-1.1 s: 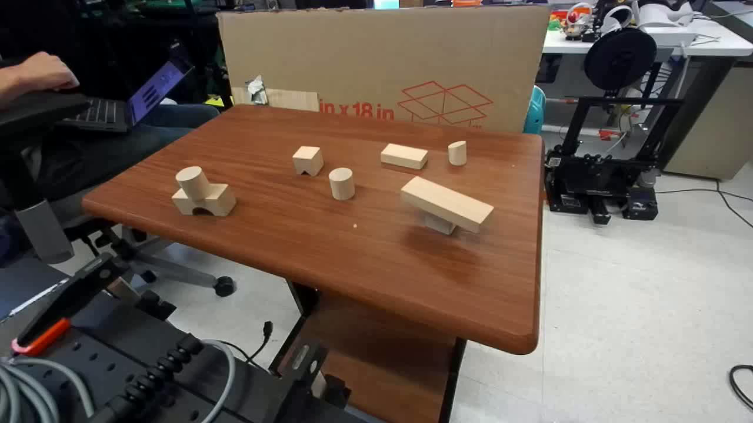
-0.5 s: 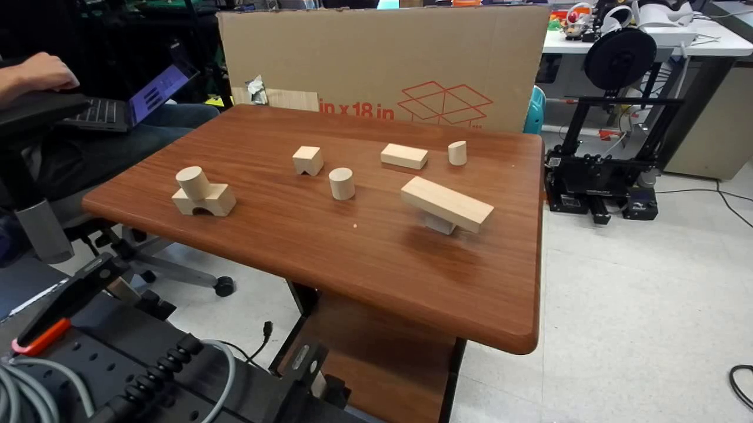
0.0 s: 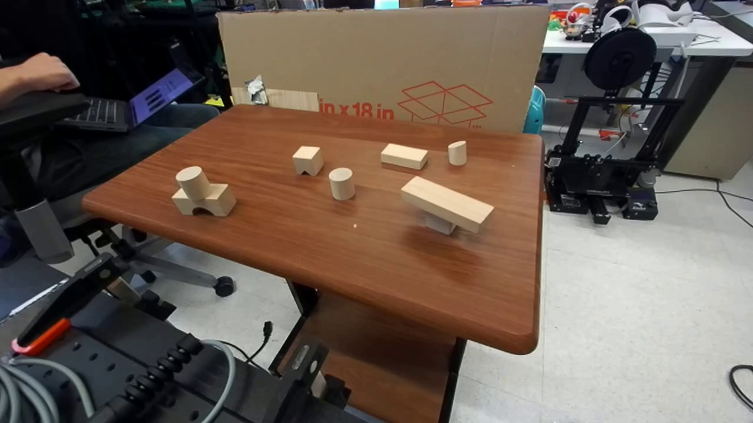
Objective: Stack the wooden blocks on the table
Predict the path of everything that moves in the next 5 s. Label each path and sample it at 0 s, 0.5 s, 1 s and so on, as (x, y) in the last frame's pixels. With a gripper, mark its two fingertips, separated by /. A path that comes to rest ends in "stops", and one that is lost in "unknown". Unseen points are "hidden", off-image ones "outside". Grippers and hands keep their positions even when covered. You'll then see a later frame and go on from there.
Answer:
small notched wooden block: (308, 161) (308, 161) (308, 161) (308, 161) (308, 161) (308, 161) (311, 160) (325, 138) (347, 103) (380, 91) (410, 133)
gripper: outside outside (259, 31)/(173, 24) (305, 99)/(234, 89) (338, 140)/(274, 135) (336, 159)/(277, 158) (329, 164)/(293, 164) (326, 163)/(306, 165) (359, 105)/(334, 105) (392, 99)/(362, 93) (421, 152)/(389, 140)

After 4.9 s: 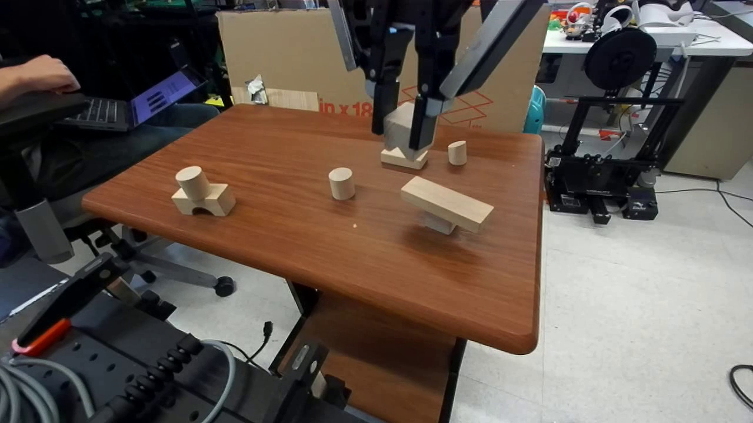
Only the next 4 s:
small notched wooden block: (407, 130) (426, 147) (445, 165) (465, 185) (456, 174) (444, 171) (446, 184) stops
gripper: (418, 146)/(386, 135) (427, 178)/(396, 163) (455, 184)/(423, 168) (476, 205)/(445, 189) (466, 191)/(437, 177) (451, 187)/(423, 175) (455, 200)/(427, 188) (473, 179)/(406, 158) outside

